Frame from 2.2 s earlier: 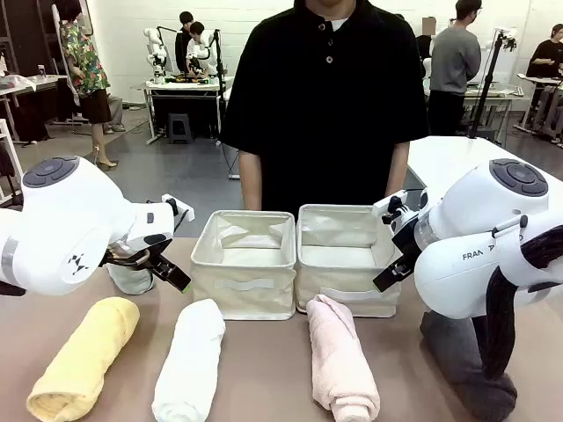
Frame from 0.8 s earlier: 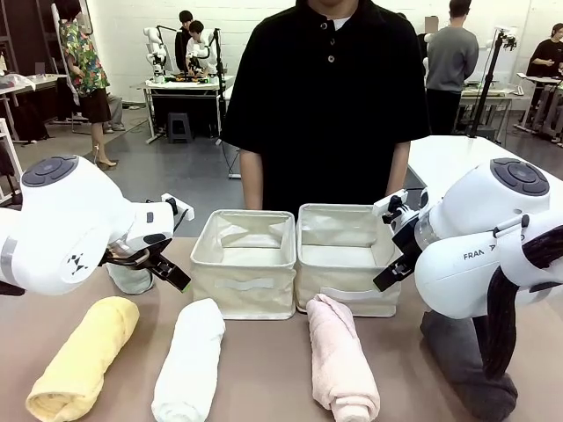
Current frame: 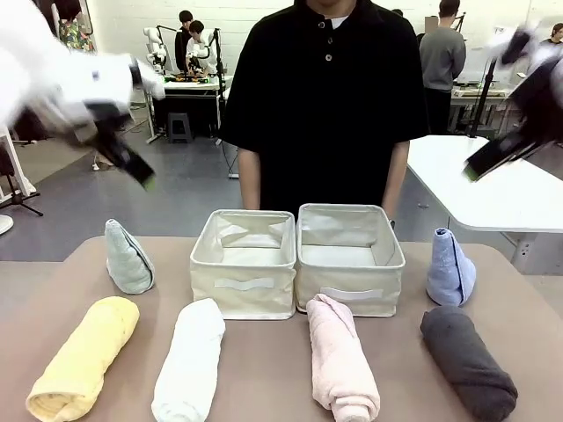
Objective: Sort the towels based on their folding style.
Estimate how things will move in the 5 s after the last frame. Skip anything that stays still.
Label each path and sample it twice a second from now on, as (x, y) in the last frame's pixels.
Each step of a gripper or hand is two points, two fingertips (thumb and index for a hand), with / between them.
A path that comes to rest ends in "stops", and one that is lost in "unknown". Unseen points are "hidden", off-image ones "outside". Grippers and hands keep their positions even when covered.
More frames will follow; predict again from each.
yellow rolled towel: (85, 359) (85, 359) (85, 359) (85, 359) (85, 359) (85, 359) (85, 359) (85, 359) (176, 292) (290, 209) (341, 210)
hand on the left: outside outside outside outside outside (269, 167)/(267, 183) (178, 258)/(143, 269) (122, 345)/(66, 353) (196, 291)/(156, 303) (297, 205)/(279, 223) (360, 209)/(352, 222)
robot's left gripper: (153, 190)/(121, 164) (119, 103)/(80, 69) (122, 121)/(89, 94) (48, 132)/(55, 127) outside outside outside outside outside outside outside
robot's right gripper: (516, 158)/(466, 179) (553, 105)/(495, 132) (543, 123)/(493, 144) outside/(561, 170) outside outside outside stops

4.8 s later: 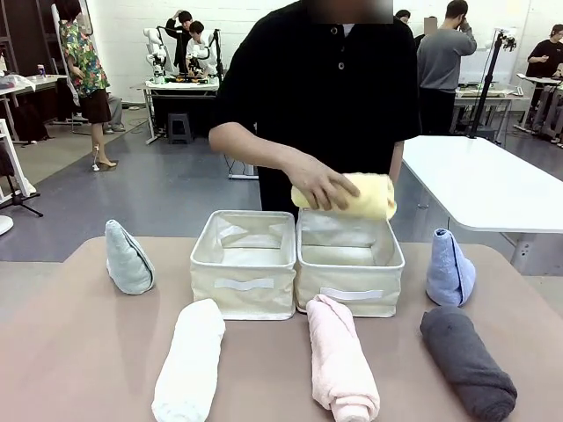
yellow rolled towel: (344, 195) (338, 229) (339, 246) stops
mint triangle-folded towel: (128, 260) (128, 260) (128, 260) (128, 260) (128, 260) (128, 260) (128, 260) (128, 260) (128, 261) (103, 251) (60, 233)
hand on the left: (359, 194)/(346, 208) (358, 227)/(358, 239) (346, 235)/(351, 248) (336, 193)/(337, 202) (307, 183)/(299, 195) outside outside outside outside outside outside
robot's left gripper: outside (47, 136)/(21, 121) (93, 168)/(52, 171) (95, 167)/(54, 170) (114, 184)/(74, 189) (129, 216)/(87, 220) (143, 233)/(102, 237) (139, 242)/(110, 244) (130, 245)/(114, 246) (122, 246)/(115, 246) (52, 202)/(44, 202)

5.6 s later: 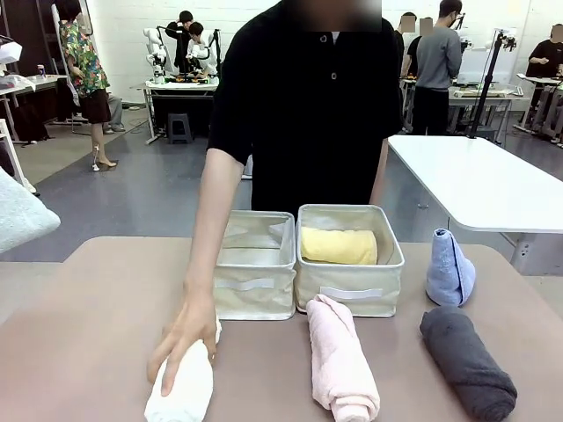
white rolled towel: (184, 371) (265, 292) (346, 214) (343, 248) (342, 258) stops
mint triangle-folded towel: (9, 212) (8, 211) (8, 210) (18, 194) (131, 166) (168, 172) (185, 185) (221, 206) (236, 216) (242, 235) (232, 256)
hand on the left: (212, 359)/(165, 395) (291, 285)/(263, 310) (370, 211)/(362, 225) (366, 240)/(365, 252) (355, 251)/(363, 265) (342, 188)/(337, 197) outside outside outside outside outside
robot's left gripper: outside outside outside outside (85, 129)/(88, 127) (124, 133)/(128, 130) (141, 139)/(146, 136) (197, 170)/(200, 168) (208, 180)/(211, 177) (220, 204)/(223, 202) (207, 236)/(210, 233)

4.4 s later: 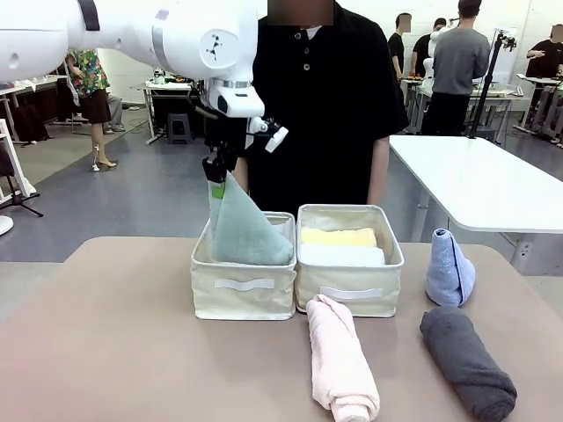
pink rolled towel: (341, 360) (341, 360) (341, 360) (341, 360) (351, 346) (384, 274) (346, 229) (345, 254) (341, 267) stops
mint triangle-folded towel: (245, 230) (232, 256) (231, 258) (229, 260) stops
hand on the right: outside outside outside (313, 347)/(372, 379) (324, 339)/(377, 365) (356, 258)/(401, 268) (335, 206)/(340, 234) (337, 252)/(332, 268) (334, 263)/(339, 278) outside outside
robot's left gripper: (220, 197)/(222, 194) (210, 230)/(213, 228) (204, 250)/(211, 244) (206, 255)/(216, 245) (202, 256)/(220, 238) (196, 225)/(216, 206) (86, 172)/(112, 146) (70, 202)/(94, 177) (62, 196)/(85, 171) outside outside

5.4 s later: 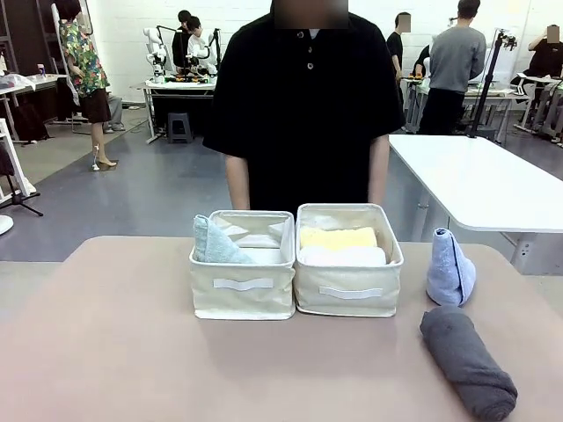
dark grey rolled towel: (468, 363) (468, 363) (468, 363) (468, 363) (468, 363) (457, 350) (400, 282) (343, 215) (342, 230) stops
hand on the right: outside outside outside (374, 199)/(382, 209) (404, 236)/(431, 258) (418, 328)/(479, 357) (371, 260)/(411, 291) (324, 192)/(342, 224) (319, 215)/(340, 241) (324, 202)/(338, 217) outside
robot's right gripper: outside outside outside (485, 231)/(479, 255) outside outside outside outside (518, 211)/(495, 228) (523, 209)/(499, 227) (500, 212)/(460, 216)

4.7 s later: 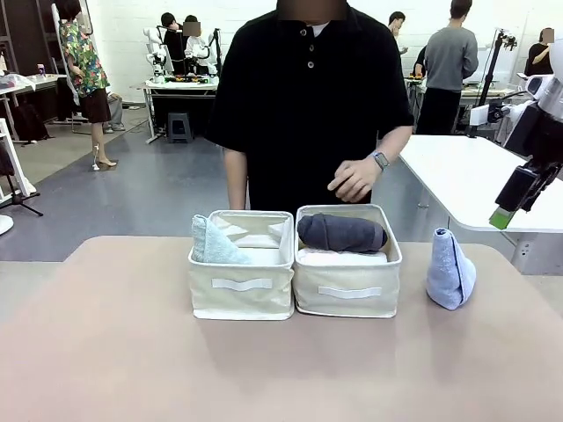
blue triangle-folded towel: (450, 272) (450, 272) (450, 272) (450, 272) (450, 272) (450, 272) (450, 272) (449, 272) (456, 268) (494, 243) (523, 223)
robot's right gripper: (522, 210)/(498, 227) (480, 213)/(431, 212) (473, 224)/(423, 216) (469, 233)/(423, 224) (464, 241)/(421, 233) (464, 241)/(420, 233) (435, 256)/(431, 255) (436, 256)/(434, 255) (441, 256)/(433, 255) (501, 227)/(491, 226) (557, 192)/(544, 192)

